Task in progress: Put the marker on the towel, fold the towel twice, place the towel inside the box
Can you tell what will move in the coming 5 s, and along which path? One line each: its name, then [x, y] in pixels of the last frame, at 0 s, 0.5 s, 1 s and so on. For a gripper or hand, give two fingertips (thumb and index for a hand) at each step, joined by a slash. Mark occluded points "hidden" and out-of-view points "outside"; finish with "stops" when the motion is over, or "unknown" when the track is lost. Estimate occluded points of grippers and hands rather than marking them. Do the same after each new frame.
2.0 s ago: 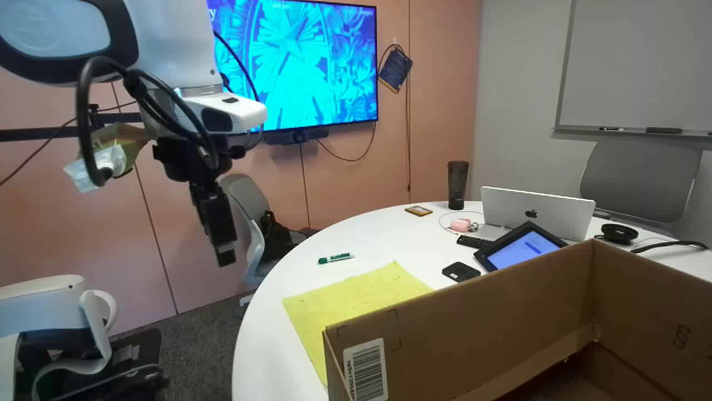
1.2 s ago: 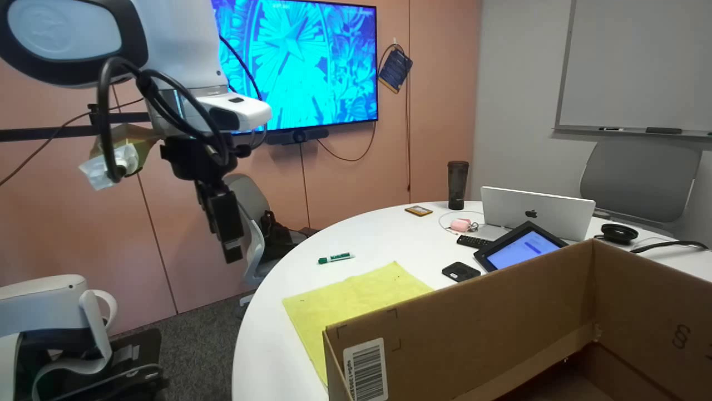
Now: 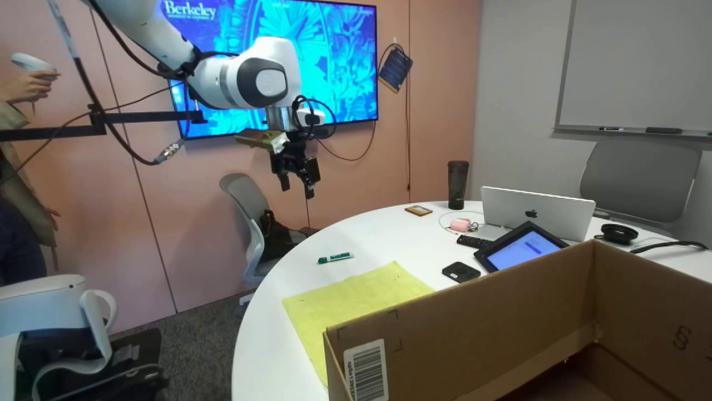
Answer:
green marker: [336, 257] [336, 257] [336, 257] [336, 257] [336, 257] [335, 257] [332, 255] [334, 250] [347, 234] [363, 241] [368, 273]
human hand on the left: [49, 72]/[60, 75] [77, 101]/[89, 102] outside outside outside outside outside outside outside outside outside
gripper: [311, 197]/[288, 190] [317, 207]/[296, 202] [342, 233]/[322, 227] [354, 250]/[335, 243] [350, 257]/[331, 249] [345, 263]/[328, 255] [336, 258]/[329, 255] [334, 255]/[331, 254] [350, 235]/[346, 233] [363, 244]/[360, 242] [367, 278]/[364, 276]

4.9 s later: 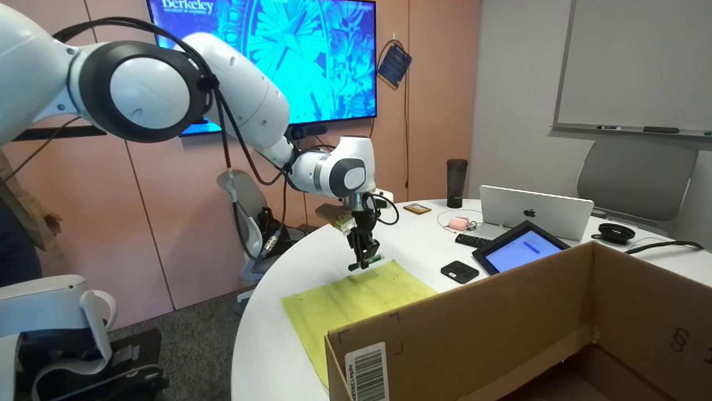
green marker: [366, 262] [372, 304] [371, 307] stops
gripper: [365, 267]/[362, 265] [369, 310]/[367, 307] [365, 317]/[362, 313] [365, 324]/[358, 310] [357, 313]/[346, 290] [341, 342]/[337, 313] [334, 377]/[337, 343] [342, 386]/[345, 350] [335, 391]/[337, 353] [335, 389]/[335, 352] [338, 365]/[336, 352]

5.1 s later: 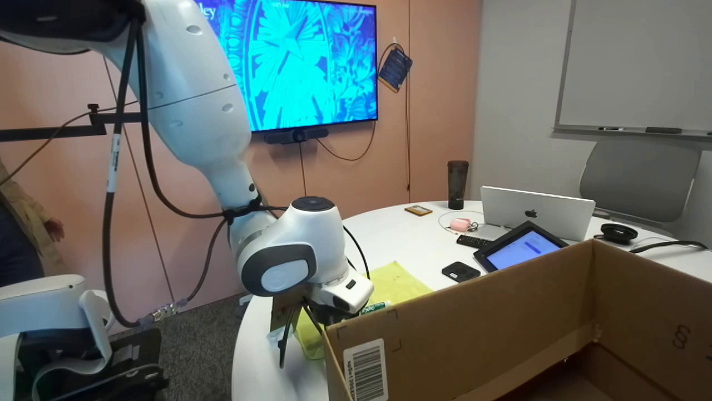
yellow towel: [364, 312] [361, 308] [356, 299] [347, 290] stops
human hand on the right: [62, 225]/[61, 239] [61, 226]/[60, 241] [60, 224]/[59, 239] [60, 220]/[57, 236] [59, 220]/[58, 235] [60, 222]/[59, 237] [62, 221]/[63, 236] [63, 217]/[68, 232] [66, 216]/[70, 231] stops
gripper: [338, 361]/[336, 352] [336, 341]/[336, 338] [331, 302]/[330, 300] [316, 272]/[315, 271] [313, 282]/[307, 280] [318, 267]/[297, 261] [305, 271]/[274, 266] [299, 306]/[265, 305] [301, 312]/[266, 314] [306, 319]/[272, 324] [299, 324]/[285, 326]

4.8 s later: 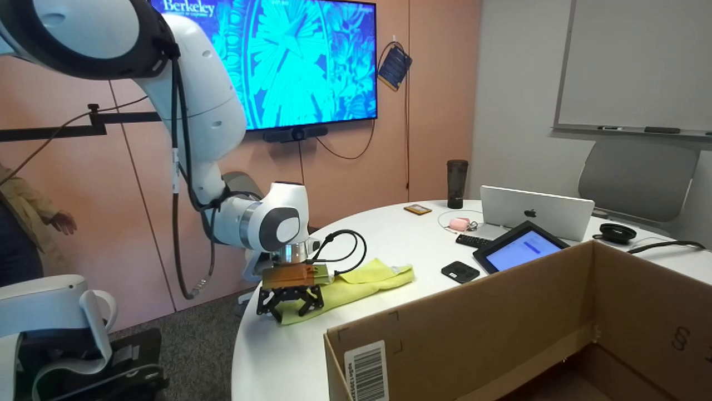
gripper: [302, 322]/[279, 325] [294, 326]/[293, 326] [286, 332]/[286, 332] [288, 322]/[288, 322] [310, 280]/[310, 280] [324, 248]/[324, 248] [319, 256]/[317, 256] [352, 250]/[334, 246] [391, 250]/[367, 241] [366, 261]/[342, 252] [349, 275]/[323, 269]

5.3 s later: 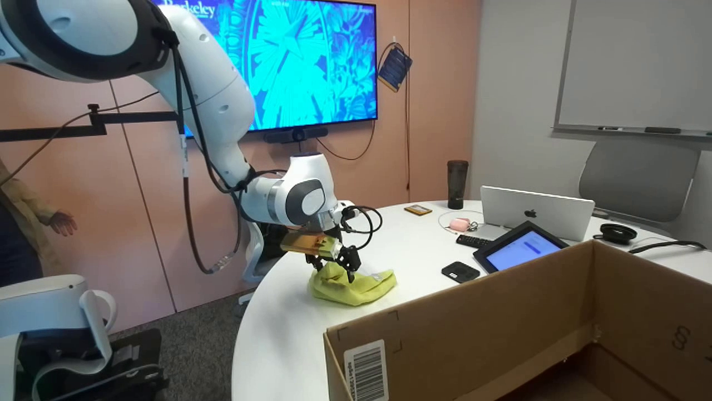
yellow towel: [350, 285] [352, 287] [356, 290] [358, 289] [359, 281] [368, 250] [394, 221] [451, 198] [534, 221] [574, 303] [599, 352]
human hand on the right: [70, 215]/[76, 231] [73, 212]/[79, 225] [77, 211]/[82, 225] [79, 213]/[85, 227] [85, 213]/[90, 227] [89, 213]/[94, 227] [92, 216]/[96, 231] [74, 227]/[79, 243] [69, 228]/[73, 244] stops
gripper: [351, 280]/[323, 276] [354, 292]/[327, 287] [357, 302]/[331, 295] [353, 300]/[342, 296] [351, 283]/[351, 283] [359, 255]/[359, 255] [383, 223]/[383, 223] [435, 198]/[435, 198] [506, 218]/[506, 218] [553, 293]/[553, 293] [579, 394]/[579, 394]

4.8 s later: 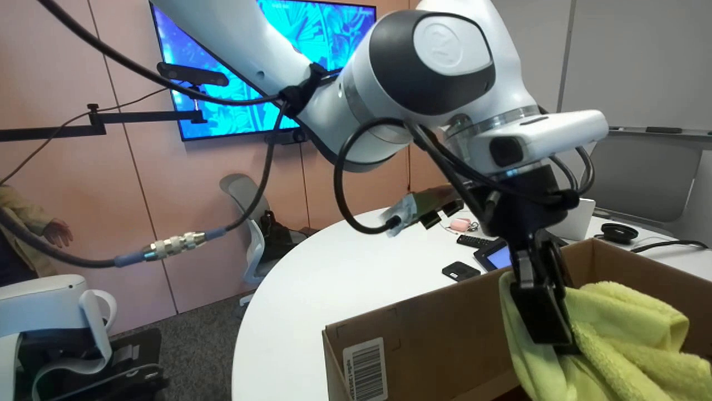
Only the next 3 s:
human hand on the right: [67, 226]/[71, 242] [66, 227]/[71, 243] [66, 228]/[70, 245] [72, 228]/[77, 245] [77, 230]/[82, 246] [78, 239]/[83, 255] [77, 243]/[81, 258]
gripper: [575, 362]/[575, 362] outside outside [567, 370]/[572, 323] [513, 207]/[506, 190] [426, 132]/[412, 130] [359, 121]/[345, 117]

